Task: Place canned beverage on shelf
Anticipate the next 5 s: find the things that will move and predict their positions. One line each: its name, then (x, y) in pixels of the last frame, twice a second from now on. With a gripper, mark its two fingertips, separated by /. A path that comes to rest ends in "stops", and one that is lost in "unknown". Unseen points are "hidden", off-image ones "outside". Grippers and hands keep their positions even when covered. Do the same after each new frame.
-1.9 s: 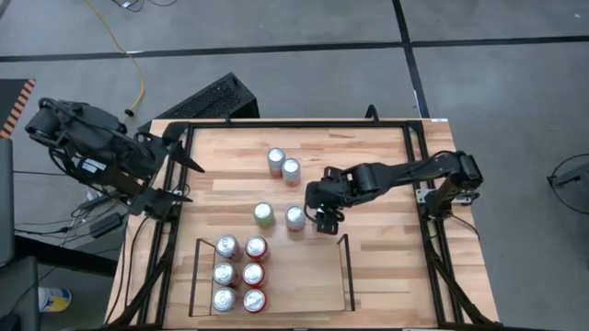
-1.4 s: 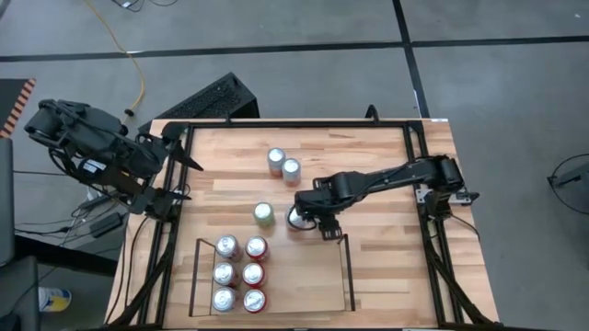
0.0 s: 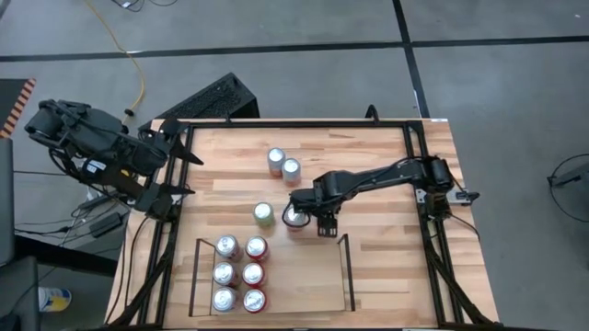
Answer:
silver and pink beverage can: hidden (328, 202) hidden (317, 252) (308, 260) hidden hidden (310, 278) stops
robot's left gripper: (204, 165)/(196, 191) (204, 160)/(198, 187) (204, 160)/(198, 187) (204, 160)/(198, 187) (204, 160)/(198, 187) (204, 160)/(198, 187) (204, 160)/(198, 187) (205, 161)/(199, 187) (213, 166)/(210, 191) (257, 194)/(250, 220) (332, 230)/(331, 254)
robot's right gripper: (327, 221)/(328, 204) (325, 214)/(327, 197) (332, 223)/(321, 207) (334, 255)/(316, 246) (326, 264)/(309, 252) (317, 271)/(303, 254) (313, 277)/(307, 254) (308, 277)/(304, 254) (304, 283)/(309, 261) (366, 314)/(374, 291) (403, 326)/(409, 301)

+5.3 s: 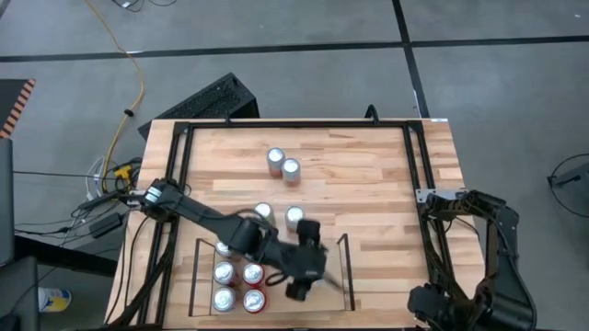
silver and pink beverage can: (310, 278) hidden hidden hidden hidden hidden (291, 268) (296, 268) (298, 268) hidden hidden
robot's left gripper: (330, 251)/(325, 275) (330, 265)/(324, 288) (328, 270)/(321, 292) (318, 265)/(311, 286) (308, 261)/(310, 278) (297, 260)/(305, 275) (287, 252)/(297, 265) (295, 253)/(306, 269) (293, 250)/(305, 268) (250, 212)/(256, 233) (219, 194)/(224, 216)
robot's right gripper: (406, 326)/(411, 301) (405, 324)/(410, 299) (405, 324)/(410, 299) (405, 324)/(409, 299) (402, 323)/(407, 298) (402, 323)/(407, 298) (401, 322)/(406, 297) (399, 323)/(405, 298) (362, 290)/(368, 265) (296, 270)/(305, 247) (283, 270)/(294, 251)

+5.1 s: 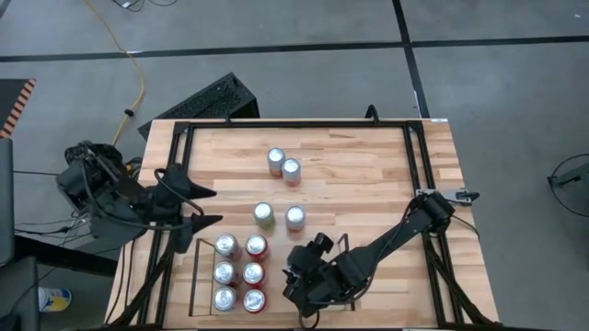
robot's right gripper: (284, 268)/(296, 249) (292, 267)/(304, 249) (295, 266)/(306, 248) (296, 267)/(308, 251) (301, 275)/(306, 256) (298, 282)/(292, 262) (296, 297)/(285, 278) (298, 304)/(285, 286) (300, 307)/(286, 290) stops

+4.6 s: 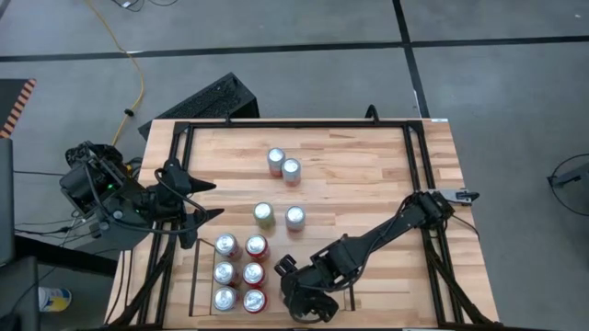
robot's right gripper: (301, 310)/(286, 294) (301, 309)/(286, 294) (303, 310)/(285, 293) (297, 305)/(280, 284) (316, 307)/(313, 289) (305, 287)/(305, 286) (295, 284)/(295, 283) (302, 263)/(302, 260) (297, 234)/(294, 211) (296, 225)/(287, 204) (299, 224)/(290, 205)

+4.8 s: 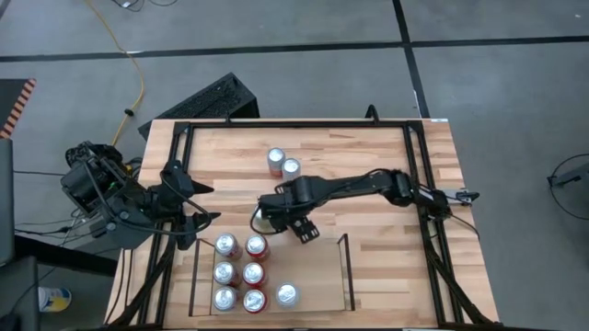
robot's right gripper: (299, 226)/(289, 206) (299, 223)/(291, 206) (299, 223)/(297, 207) (300, 225)/(302, 208) (300, 233)/(304, 216) (303, 252)/(307, 234) (300, 258)/(304, 240) (297, 260)/(301, 242) (296, 264)/(299, 246) (295, 270)/(296, 252) (293, 274)/(294, 252)

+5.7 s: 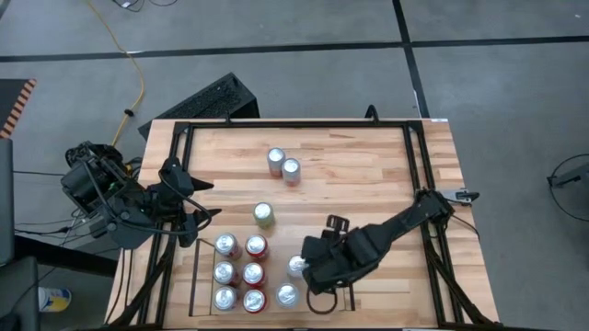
silver and pink beverage can: (297, 267) (295, 267) (293, 268) (283, 268) stops
robot's right gripper: (317, 258)/(321, 243) (316, 258)/(316, 257) (305, 260)/(305, 260) (295, 260)/(295, 260) (306, 263)/(306, 262) (304, 292)/(304, 292) (297, 297)/(297, 297) (300, 280)/(300, 280) (293, 271)/(293, 271) (308, 246)/(308, 246) (307, 200)/(307, 179)

